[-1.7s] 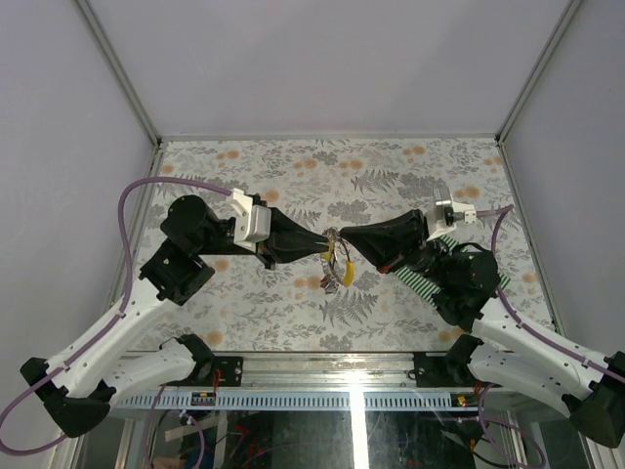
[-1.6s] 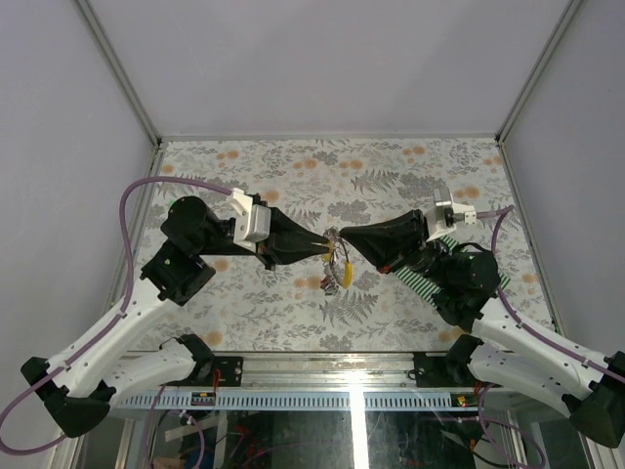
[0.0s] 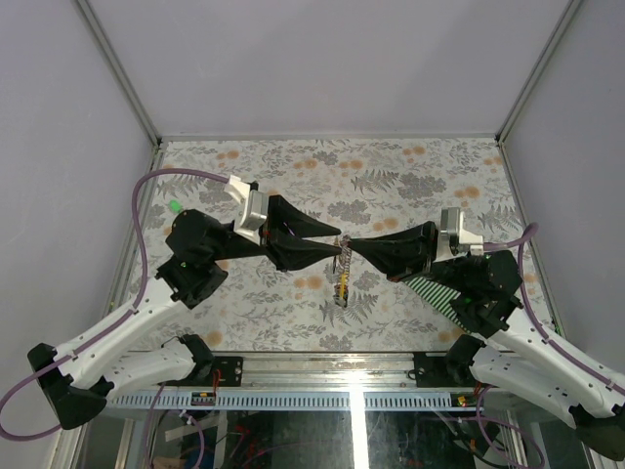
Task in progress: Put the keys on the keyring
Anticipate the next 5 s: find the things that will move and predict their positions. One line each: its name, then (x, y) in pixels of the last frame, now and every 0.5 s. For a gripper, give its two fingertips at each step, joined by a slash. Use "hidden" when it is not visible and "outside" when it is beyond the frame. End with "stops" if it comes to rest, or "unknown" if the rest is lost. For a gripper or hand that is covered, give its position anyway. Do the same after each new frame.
keyring with yellow sleeve: (343, 271) (343, 272) (344, 273) (344, 274) (345, 275) (345, 277) (345, 278) (346, 279) stops
robot's left gripper: (342, 232)/(342, 246) (347, 236)/(347, 245) (350, 244)/(350, 244) (341, 245)/(341, 246) (332, 261)/(332, 261) (333, 265)/(333, 265) (333, 265)/(333, 265) (333, 264)/(333, 267) (322, 260)/(323, 272) (330, 259)/(330, 274) (337, 264)/(336, 280)
robot's right gripper: (350, 240)/(350, 240) (352, 242)/(352, 242) (352, 242)/(352, 242) (364, 254)/(366, 241) (343, 267)/(344, 253) (333, 267)/(334, 255) (334, 267)/(335, 259) (335, 264)/(335, 264) (344, 267)/(344, 267) (344, 272)/(344, 272) (344, 274)/(344, 274)

